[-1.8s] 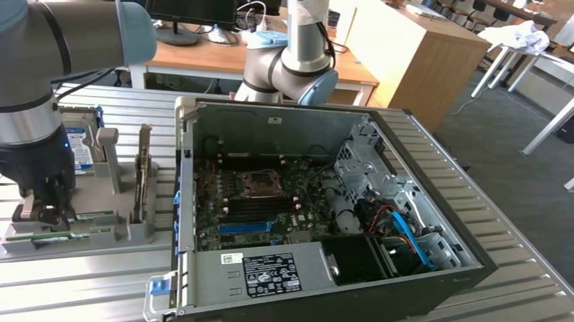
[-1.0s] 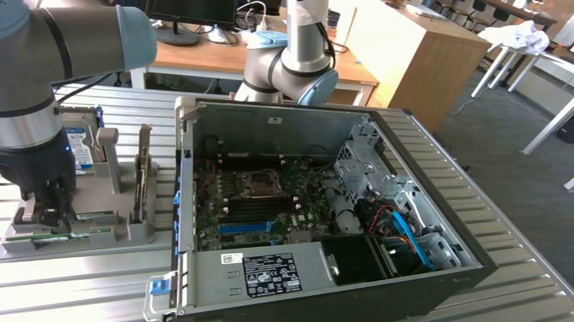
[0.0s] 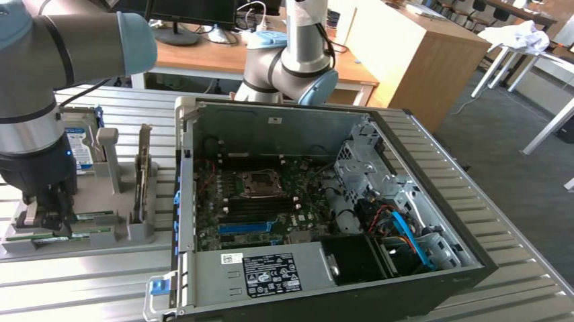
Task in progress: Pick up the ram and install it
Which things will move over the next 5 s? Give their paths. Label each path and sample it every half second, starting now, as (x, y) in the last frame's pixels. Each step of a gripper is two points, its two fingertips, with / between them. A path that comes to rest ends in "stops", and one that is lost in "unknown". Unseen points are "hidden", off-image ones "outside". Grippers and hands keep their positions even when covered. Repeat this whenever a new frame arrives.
gripper: (69, 224)/(64, 235) (69, 226)/(65, 236) (69, 227)/(65, 237) (70, 227)/(65, 237) (73, 227)/(68, 237) (78, 227)/(74, 237) stops

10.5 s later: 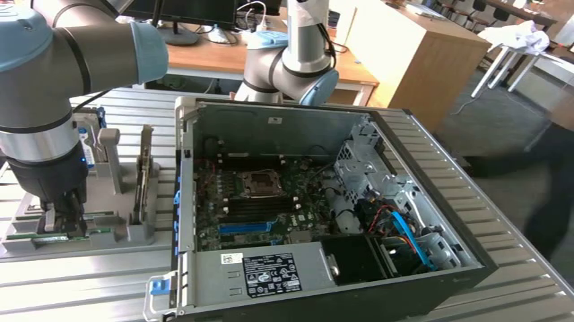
green RAM stick: (59, 236) (59, 235) (58, 234) (58, 233) (57, 231) (56, 229) (54, 225) (52, 221) (51, 218) (49, 214) (48, 210)
gripper: (78, 234)/(78, 235) (78, 234)/(78, 235) (78, 233)/(78, 234) (77, 231)/(77, 232) (76, 229)/(76, 230) (75, 226)/(75, 227) (74, 223)/(74, 224) (73, 219)/(72, 220) (71, 215)/(71, 216) (70, 211)/(69, 212) (68, 207)/(68, 208)

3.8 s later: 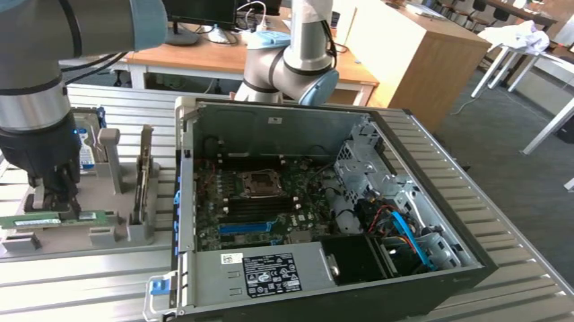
green RAM stick: (51, 219) (50, 215) (49, 211) (47, 207) (46, 203) (44, 199) (42, 194) (40, 188) (39, 183) (37, 177) (35, 171)
gripper: (72, 217)/(71, 218) (70, 212)/(70, 213) (69, 209)/(69, 210) (68, 205)/(67, 206) (66, 200)/(65, 202) (64, 195)/(64, 197) (62, 190)/(62, 191) (60, 185)/(60, 186) (58, 179)/(58, 181) (56, 174)/(56, 175) (54, 168)/(53, 169)

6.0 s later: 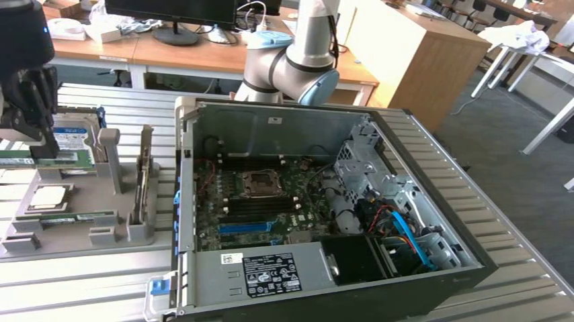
green RAM stick: (30, 159) (28, 154) (26, 149) (24, 144) (24, 144) (27, 144) (32, 145) (38, 145) (44, 145) (51, 145) (58, 145)
gripper: (49, 155)/(49, 157) (47, 150)/(47, 151) (45, 145)/(45, 146) (44, 140)/(43, 141) (44, 140)/(43, 141) (46, 140)/(46, 141) (50, 140)/(50, 141) (57, 141)/(56, 142) (64, 141)/(63, 142) (71, 141)/(71, 142) (78, 141)/(78, 142)

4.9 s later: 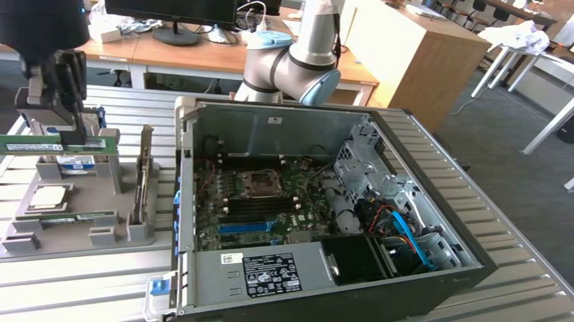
green RAM stick: (56, 145) (63, 145) (69, 145) (75, 146) (83, 146) (93, 146) (103, 146) (113, 146) (124, 147) (135, 147) (145, 147)
gripper: (77, 141)/(76, 142) (84, 141)/(84, 142) (91, 141)/(91, 142) (98, 142)/(98, 143) (106, 142)/(106, 143) (116, 142)/(115, 143) (125, 142)/(125, 143) (135, 142)/(135, 143) (146, 143)/(146, 144) (156, 143)/(156, 144) (166, 143)/(166, 144)

